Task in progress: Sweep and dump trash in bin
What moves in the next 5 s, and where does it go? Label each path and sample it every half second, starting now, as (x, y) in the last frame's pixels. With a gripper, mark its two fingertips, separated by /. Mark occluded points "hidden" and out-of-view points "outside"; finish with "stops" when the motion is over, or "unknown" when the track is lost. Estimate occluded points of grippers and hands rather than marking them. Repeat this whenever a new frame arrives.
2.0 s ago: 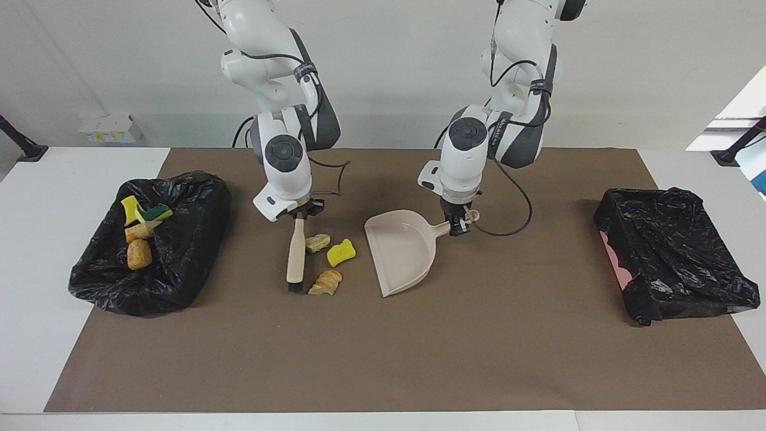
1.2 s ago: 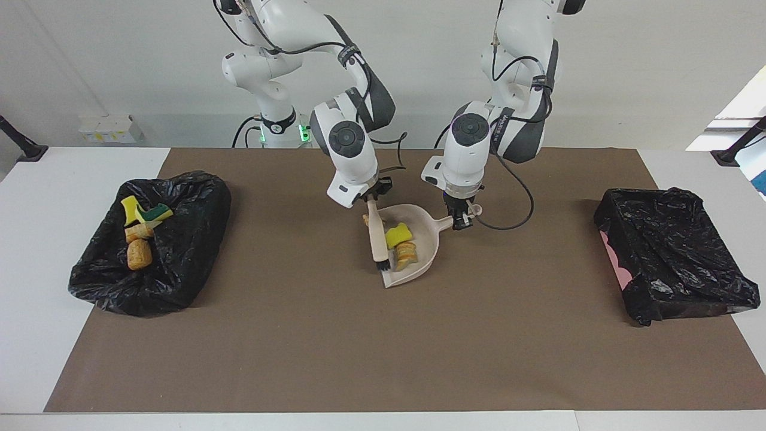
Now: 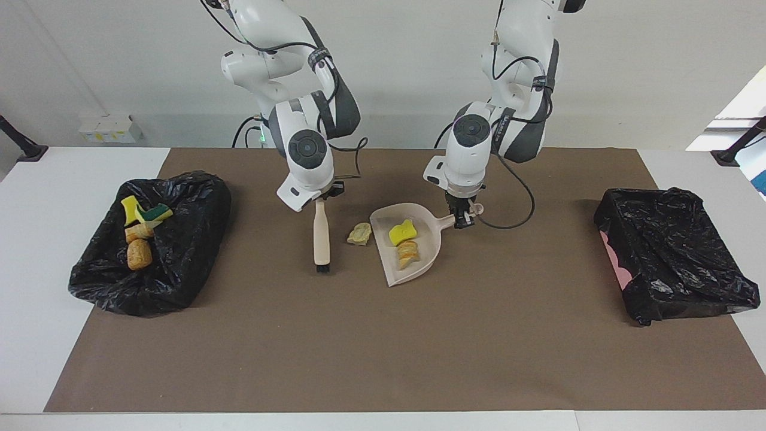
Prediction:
beige hand brush: (321, 233) (352, 221) (376, 215) (356, 214) (375, 209) (400, 203) (402, 193) (395, 183) (413, 184) stops
beige dustpan: (409, 241) (411, 236) (412, 234) (427, 238) (430, 235) (427, 230) (431, 233) (481, 238) (580, 234) (673, 235) (719, 228)
yellow sponge: (403, 232) (404, 227) (415, 222) (430, 226) (433, 224) (430, 219) (436, 223) (484, 226) (575, 220) (661, 221) (703, 212)
golden croissant: (407, 254) (408, 248) (409, 246) (424, 251) (426, 249) (423, 244) (429, 247) (478, 252) (579, 248) (674, 247) (712, 240)
pale bread piece: (359, 233) (371, 229) (390, 222) (389, 229) (401, 227) (408, 223) (412, 227) (455, 227) (547, 224) (629, 228) (670, 222)
robot's left gripper: (454, 218)/(458, 227) (454, 214)/(458, 222) (456, 213)/(460, 221) (472, 218)/(476, 227) (471, 213)/(475, 222) (471, 213)/(475, 221) (477, 216)/(481, 224) (530, 219)/(535, 228) (624, 206)/(633, 214) (710, 191)/(724, 197) outside
robot's right gripper: (316, 197)/(325, 197) (349, 187)/(357, 187) (371, 180)/(380, 179) (351, 179)/(360, 179) (365, 179)/(373, 179) (391, 170)/(400, 168) (389, 158)/(397, 155) (388, 149)/(397, 149) (408, 153)/(416, 153) (406, 162)/(421, 161) (376, 174)/(407, 174)

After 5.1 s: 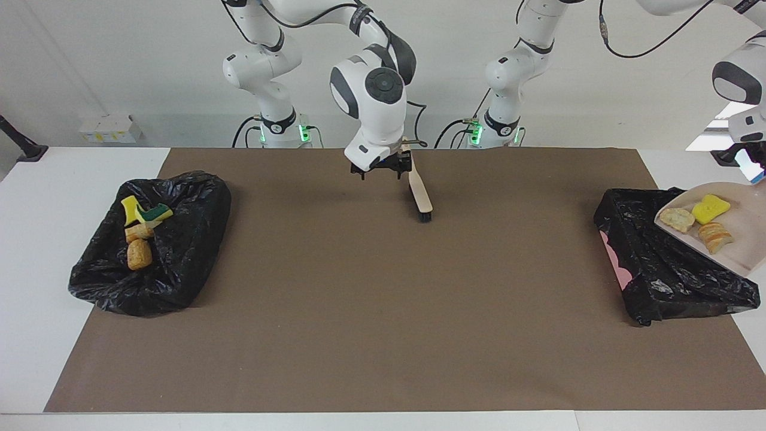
beige dustpan: (725, 225) (733, 212) (742, 200) (735, 198) (706, 206) (624, 229) (535, 255) (455, 279) (420, 285) (413, 285) (413, 285)
yellow sponge: (710, 208) (686, 201) (685, 200) hidden hidden (682, 199) stops
golden croissant: (715, 237) (679, 241) stops
robot's left gripper: outside outside outside outside (765, 150)/outside (655, 176)/(668, 182) (548, 200)/(561, 203) (443, 230)/(454, 231) (406, 238)/(417, 238) (410, 234)/(443, 234) (492, 187)/(531, 194)
robot's right gripper: (365, 177)/(397, 176) (314, 186)/(350, 183) (244, 197)/(285, 195) (193, 197)/(234, 199) (179, 175)/(222, 178) (193, 173)/(235, 175) (197, 168)/(240, 170) stops

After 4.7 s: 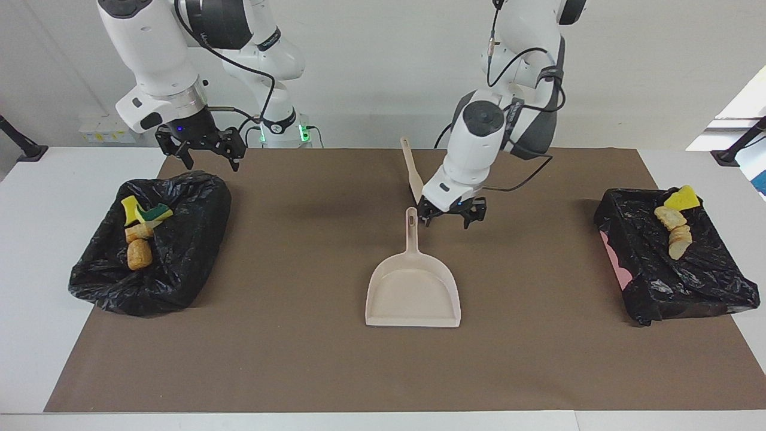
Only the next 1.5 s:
robot's left gripper: (428, 225)/(463, 227) (516, 169)/(557, 177) (592, 130)/(638, 137) (601, 136)/(647, 143)

